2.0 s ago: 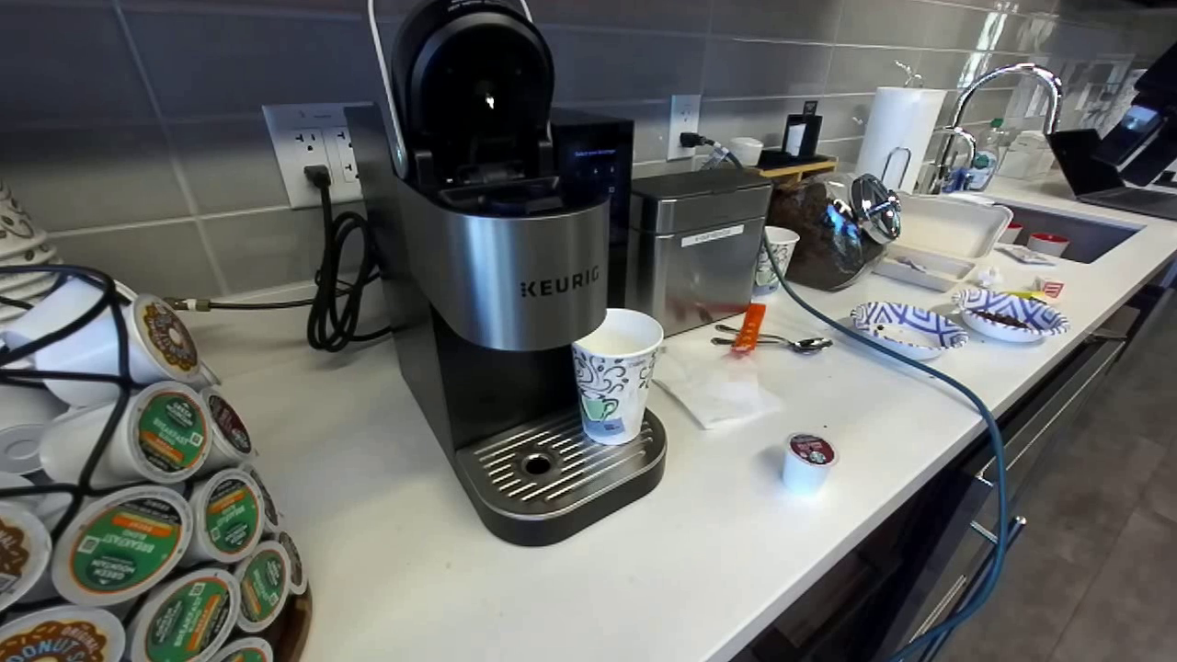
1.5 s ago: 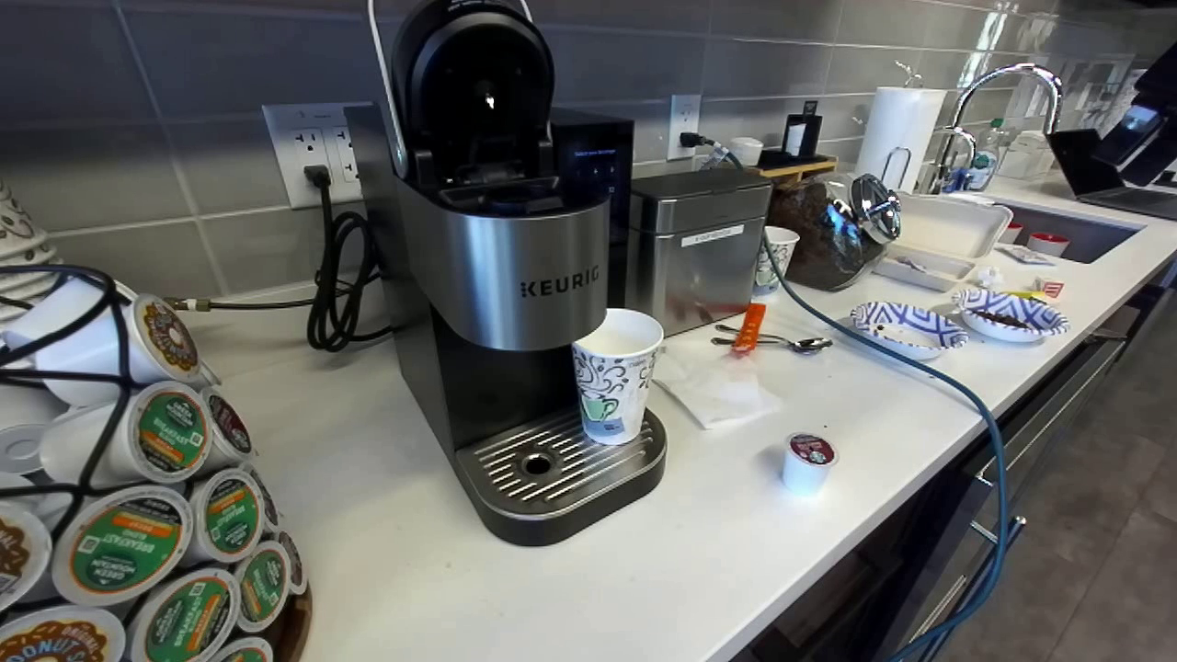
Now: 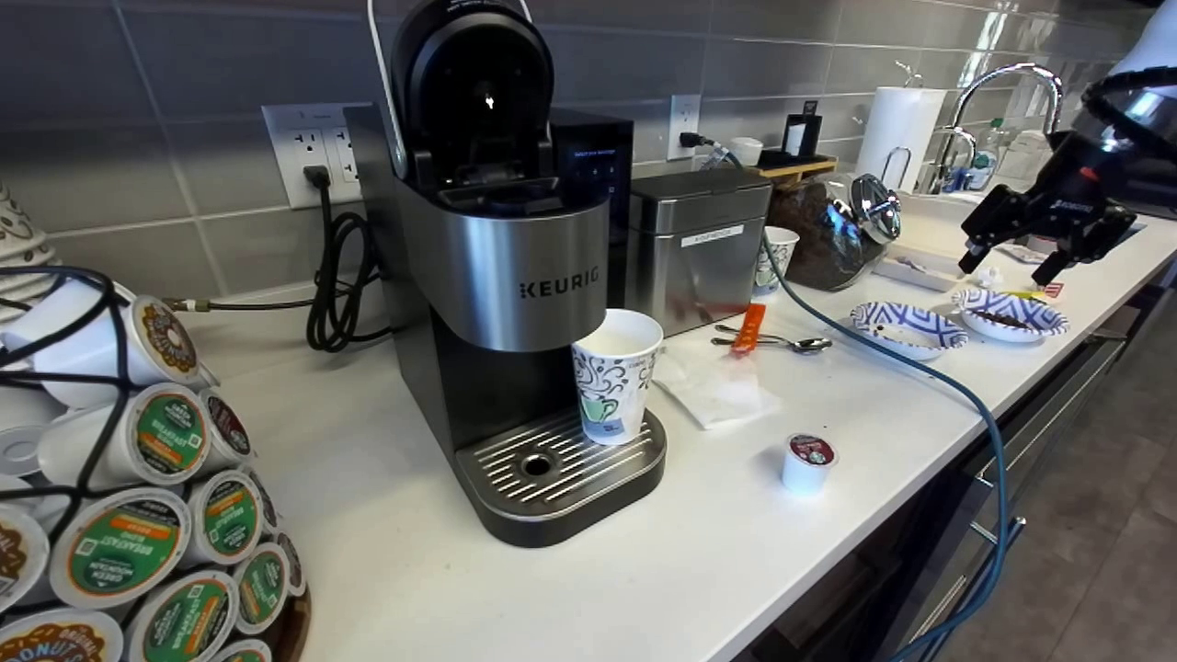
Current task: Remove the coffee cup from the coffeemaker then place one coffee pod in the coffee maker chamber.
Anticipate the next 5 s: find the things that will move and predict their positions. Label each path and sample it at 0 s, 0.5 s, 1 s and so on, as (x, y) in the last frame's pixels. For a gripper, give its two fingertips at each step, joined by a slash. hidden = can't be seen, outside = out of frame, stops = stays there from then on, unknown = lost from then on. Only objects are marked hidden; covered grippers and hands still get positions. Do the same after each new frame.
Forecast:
gripper: (1034, 280)/(966, 270) (1031, 276)/(964, 266) (1011, 272)/(950, 263) (986, 252)/(942, 236) (954, 247)/(917, 233) (825, 282)/(788, 284) (747, 311)/(698, 321) (774, 299)/(705, 305) (748, 314)/(660, 317) (716, 330)/(629, 326) (687, 335)/(636, 330)

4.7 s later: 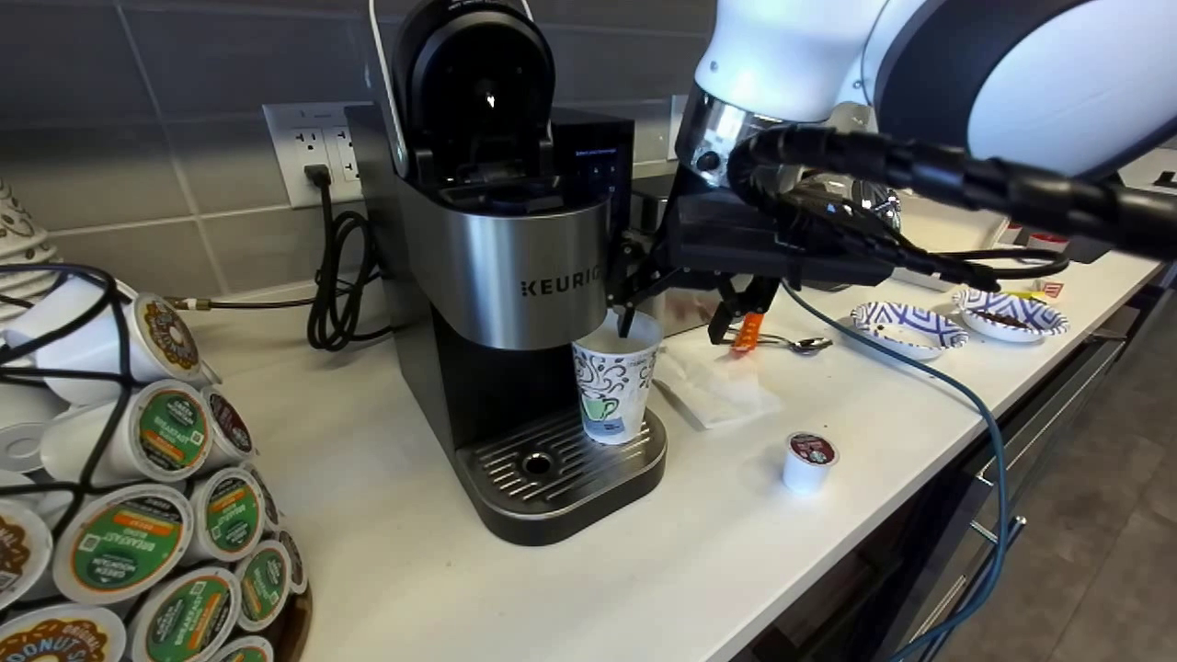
patterned paper cup: (616, 375) (635, 362) (654, 349) (704, 342) (774, 338) (830, 340) (828, 351) stops
gripper: (709, 333)/(626, 328) (681, 329)/(647, 326) (665, 326)/(662, 325) (812, 251)/(809, 251) (901, 301)/(898, 301) (874, 307)/(869, 305) (889, 286)/(840, 265) (883, 341)/(801, 313) (888, 376)/(810, 393) (840, 433)/(780, 469) (832, 417)/(771, 444)

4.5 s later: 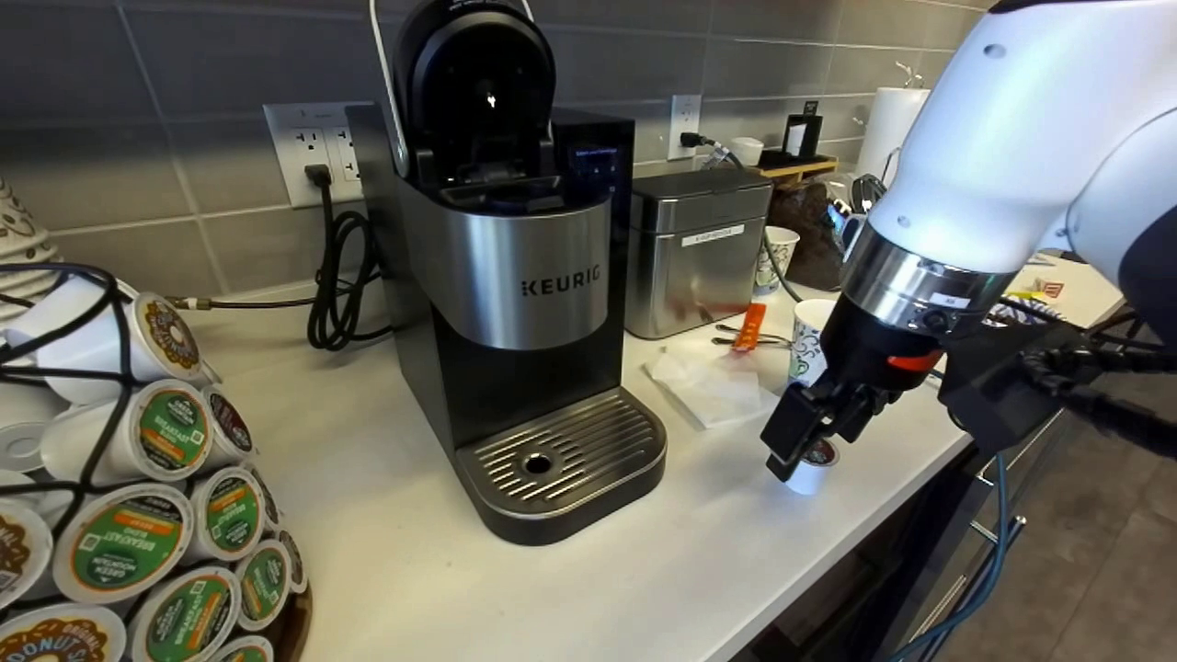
white coffee pod with dark red lid: (807, 462) (807, 462) (806, 463) (792, 408) (778, 207) (759, 59) (694, 48) (638, 57) (607, 82) (549, 121) (523, 135)
gripper: (838, 433)/(778, 469) (832, 418)/(772, 445) (822, 439)/(774, 462) (811, 421)/(776, 434) (794, 199)/(757, 192) outside (698, 19)/outside (676, 41)/(622, 12) (632, 44)/(565, 30) (560, 103)/(489, 100) (552, 107)/(485, 108)

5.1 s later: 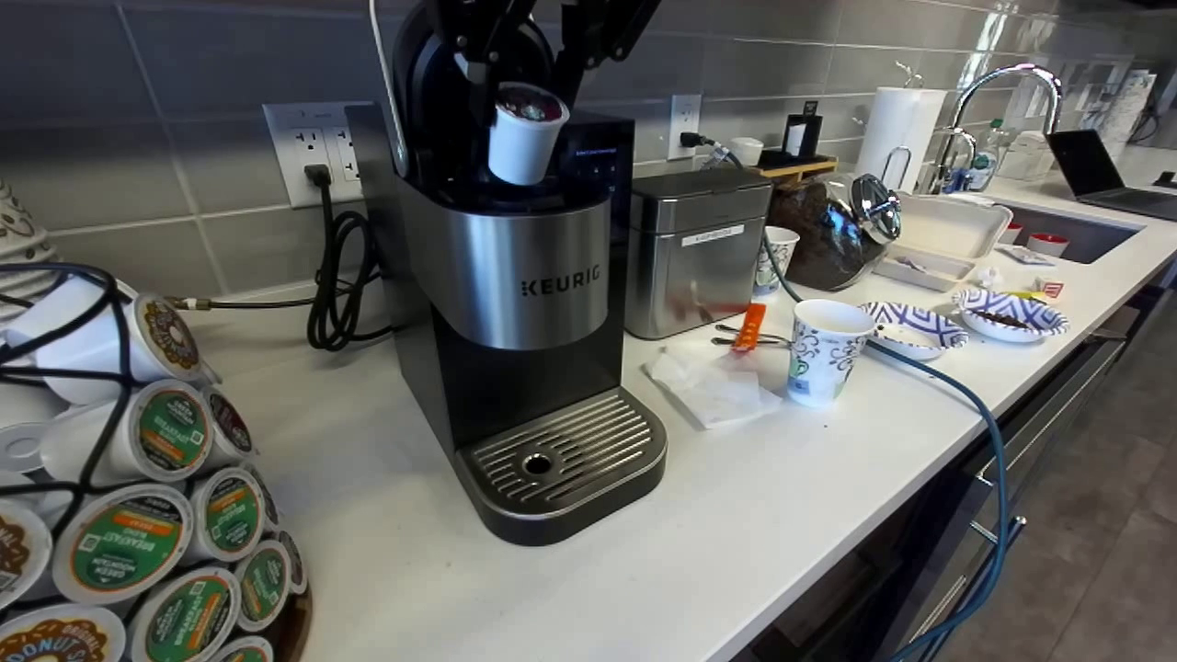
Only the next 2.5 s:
white coffee pod with dark red lid: (526, 134) (526, 163) (524, 200) stops
gripper: (555, 108)/(488, 109) (556, 140)/(487, 147) (621, 88)/(502, 93) (655, 84)/(549, 71) (643, 64)/(549, 27) (643, 64)/(549, 26)

